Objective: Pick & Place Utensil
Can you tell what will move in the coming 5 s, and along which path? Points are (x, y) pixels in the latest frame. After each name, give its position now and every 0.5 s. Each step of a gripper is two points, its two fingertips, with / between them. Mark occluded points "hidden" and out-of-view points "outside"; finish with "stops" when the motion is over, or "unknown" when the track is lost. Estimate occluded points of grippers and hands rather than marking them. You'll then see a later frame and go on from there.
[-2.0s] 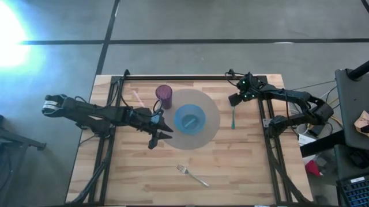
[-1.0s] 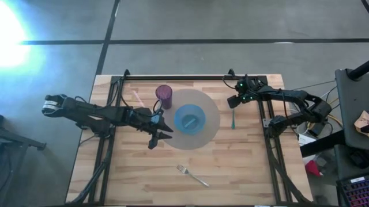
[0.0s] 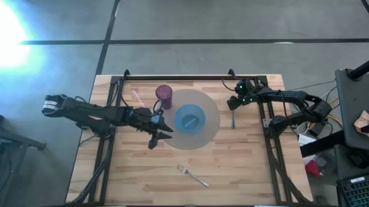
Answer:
iridescent spoon: (234, 112) (235, 112) (235, 112) (236, 113) (236, 114) (236, 114) (236, 115) (235, 114) (233, 114) (231, 116) (226, 118)
robot's right gripper: (232, 102)/(234, 101) (233, 101)/(233, 101) (233, 101)/(233, 101) (232, 103)/(232, 103) (232, 103)/(232, 103) (232, 104)/(232, 104) (232, 104)/(232, 104) (232, 103)/(232, 103) (230, 101)/(230, 101) (228, 103)/(228, 103) (223, 104)/(223, 104)

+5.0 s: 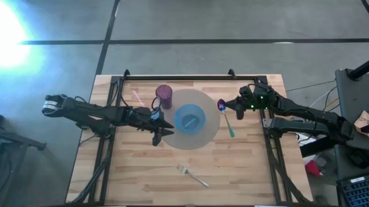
iridescent spoon: (226, 118) (220, 113) (211, 117) (203, 117) (198, 115) (195, 115) (195, 114) (194, 114) (192, 114) (190, 114) (186, 117)
robot's left gripper: (174, 128)/(174, 132) (177, 126)/(177, 131) (180, 124)/(180, 131) (188, 122)/(189, 131) (193, 120)/(194, 129) (193, 115)/(195, 123) (194, 117)/(195, 119) (194, 117)/(194, 118) (194, 117)/(194, 117) (189, 118)/(189, 118) (183, 122)/(183, 122)
robot's right gripper: (223, 104)/(223, 104) (220, 99)/(220, 99) (211, 104)/(211, 104) (204, 105)/(204, 105) (201, 102)/(201, 102) (198, 100)/(198, 100) (198, 99)/(198, 99) (198, 99)/(198, 99) (197, 102)/(197, 101) (201, 106)/(201, 101) (214, 108)/(215, 102)

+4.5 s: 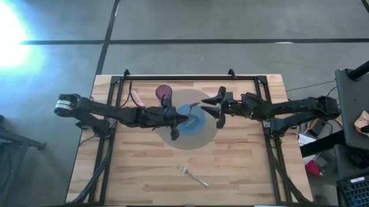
iridescent spoon: (190, 114) (186, 117) (182, 120) (178, 124) (176, 132) (175, 140) (178, 136) (178, 128) (176, 127) stops
robot's left gripper: (189, 118)/(189, 118) (183, 122)/(183, 122) (176, 127)/(176, 127) (170, 135)/(170, 135) (168, 144)/(168, 144) (168, 146)/(168, 146) (171, 143)/(171, 143) (173, 136)/(173, 136) (169, 134)/(169, 134) stops
robot's right gripper: (201, 106)/(201, 101) (214, 108)/(215, 102) (216, 107)/(217, 101) (212, 117)/(212, 110) (202, 135)/(199, 128) (202, 131)/(199, 125) (206, 125)/(203, 117) (197, 130)/(195, 123) (189, 121)/(188, 114) (184, 123)/(183, 116) (186, 120)/(186, 114)

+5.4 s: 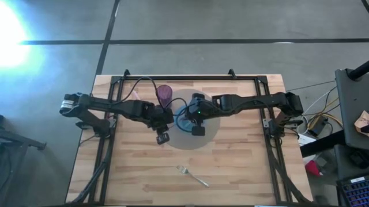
iridescent spoon: (175, 125) (176, 125) (182, 124) (193, 115) (196, 108) (198, 105) (202, 104) (205, 112) (194, 114) (186, 118) (185, 118)
robot's left gripper: (168, 130)/(168, 130) (169, 128)/(169, 129) (170, 126)/(171, 131) (171, 123)/(173, 130) (178, 119)/(179, 126) (179, 120)/(180, 128) (186, 119)/(187, 128) (187, 118)/(188, 127) (189, 114)/(191, 123) (189, 113)/(191, 121) (190, 117)/(190, 117)
robot's right gripper: (187, 117)/(187, 117) (188, 117)/(188, 117) (194, 116)/(194, 116) (208, 109)/(208, 109) (213, 106)/(213, 106) (214, 104)/(214, 104) (217, 105)/(217, 104) (217, 111)/(217, 111) (207, 114)/(207, 114) (199, 116)/(199, 116) (198, 117)/(198, 117)

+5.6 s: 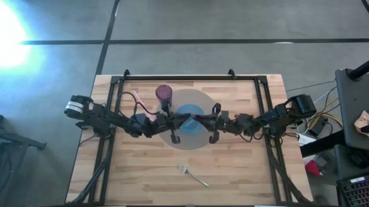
iridescent spoon: (183, 118) (184, 117) (184, 116) (178, 114) (176, 114) (174, 115) (174, 115) (175, 116) stops
robot's left gripper: (190, 114)/(190, 114) (191, 113)/(191, 113) (190, 114)/(190, 114) (182, 111)/(182, 111) (172, 114)/(172, 114) (174, 114)/(174, 114) (177, 115)/(177, 115) stops
robot's right gripper: (197, 118)/(197, 117) (201, 120)/(202, 115) (209, 118)/(210, 111) stops

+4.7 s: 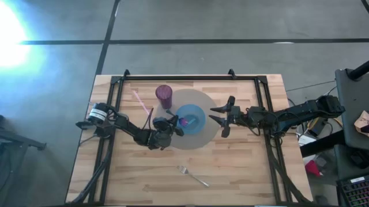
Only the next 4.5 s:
robot's left gripper: (178, 117)/(178, 117) (178, 117)/(178, 117) (178, 117)/(179, 117) (178, 116)/(180, 117) (177, 116)/(182, 119) (178, 117)/(183, 120) (174, 117)/(180, 121) (173, 118)/(179, 122) (173, 120)/(177, 125) (173, 122)/(178, 127)

